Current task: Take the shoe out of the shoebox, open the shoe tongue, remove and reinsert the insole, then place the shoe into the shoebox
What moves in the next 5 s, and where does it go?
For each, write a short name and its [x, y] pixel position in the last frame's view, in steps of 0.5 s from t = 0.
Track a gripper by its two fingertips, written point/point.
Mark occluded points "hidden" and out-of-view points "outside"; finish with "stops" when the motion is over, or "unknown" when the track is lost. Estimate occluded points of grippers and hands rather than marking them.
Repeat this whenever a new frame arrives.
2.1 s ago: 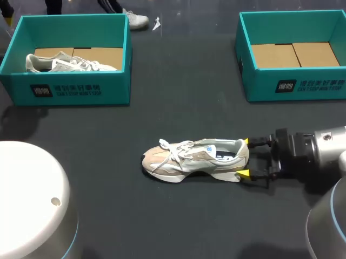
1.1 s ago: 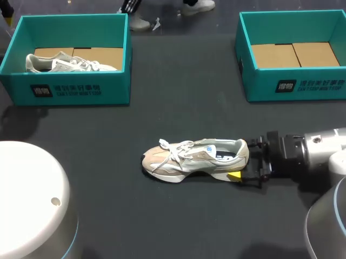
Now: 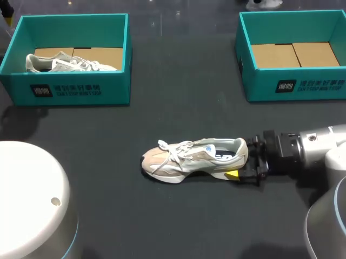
robot's left gripper: [7, 23]/outside [7, 23]/outside [10, 25]/outside [35, 44]/[1, 54] [52, 53]/[28, 72] [49, 49]/[29, 69] [56, 61]/[47, 86] [80, 89]/[87, 114] [109, 102]/[120, 125] [115, 103]/[129, 123] [132, 128]/[159, 144]

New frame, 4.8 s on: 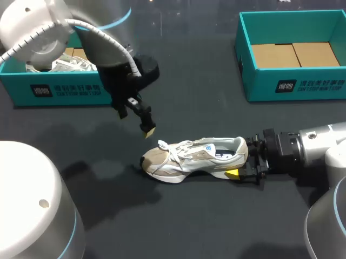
robot's left gripper: [126, 119]/[148, 136] [144, 135]/[173, 149] [147, 137]/[179, 145] [172, 138]/[205, 143] [182, 137]/[214, 142] [189, 138]/[220, 143] [190, 139]/[220, 145] [193, 143]/[220, 150] [192, 147]/[216, 154] [189, 148]/[207, 153] [193, 146]/[206, 150]

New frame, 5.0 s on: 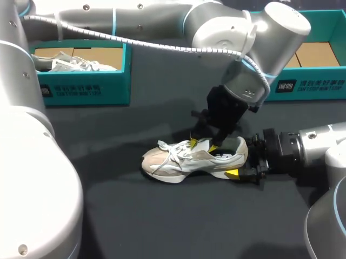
robot's left gripper: [193, 146]/[206, 150] [198, 146]/[203, 148] [194, 145]/[195, 146] [173, 148]/[174, 148] [160, 154]/[161, 154] [151, 159]/[152, 159] [142, 156]/[154, 158] [152, 142]/[173, 145] [178, 125]/[203, 130] [211, 121]/[215, 123] [212, 120]/[212, 121]

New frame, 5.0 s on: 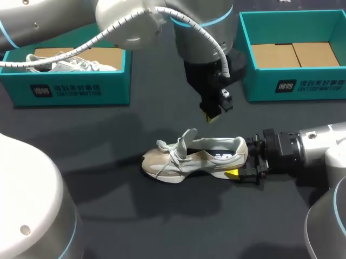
robot's left gripper: [212, 120]/[212, 121] [219, 125]/[219, 125] [217, 126]/[217, 126] [220, 134]/[220, 134] [216, 141]/[216, 141] [218, 149]/[218, 149] [218, 149]/[218, 149] [215, 153]/[215, 153] [209, 161]/[209, 161] [203, 164]/[203, 167] [202, 161]/[202, 172]

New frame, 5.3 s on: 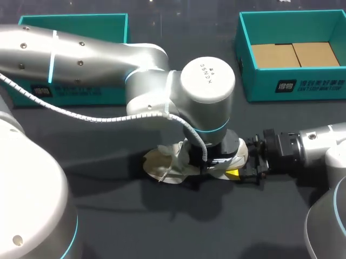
blue and black insole: [196, 161] [197, 159] [197, 158] [197, 155] [197, 154] [198, 153] stops
robot's left gripper: [202, 161]/[203, 170] [203, 163]/[203, 164] [205, 160]/[206, 161] [198, 153]/[198, 153] [200, 149]/[200, 150] [202, 148]/[202, 149] [203, 142]/[205, 153] [211, 138]/[212, 150] [216, 140]/[218, 153] [221, 140]/[224, 153] [224, 144]/[224, 145]

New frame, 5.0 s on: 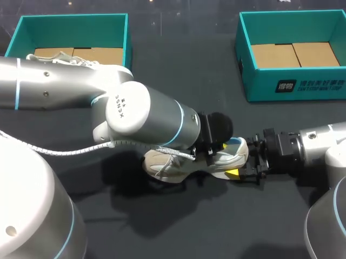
blue and black insole: [200, 151] [209, 143] [221, 133] [224, 125] [232, 105] [231, 107] [222, 113] [213, 119] [207, 121] [201, 122] [200, 123]
robot's left gripper: [224, 144]/[224, 145] [235, 131]/[236, 133] [244, 117]/[245, 118] [251, 108]/[251, 110] [259, 80]/[259, 81] [253, 79]/[253, 80] [238, 88]/[238, 89] [230, 91]/[230, 92] [217, 93]/[217, 93] [213, 90]/[214, 91] [212, 91]/[213, 92]

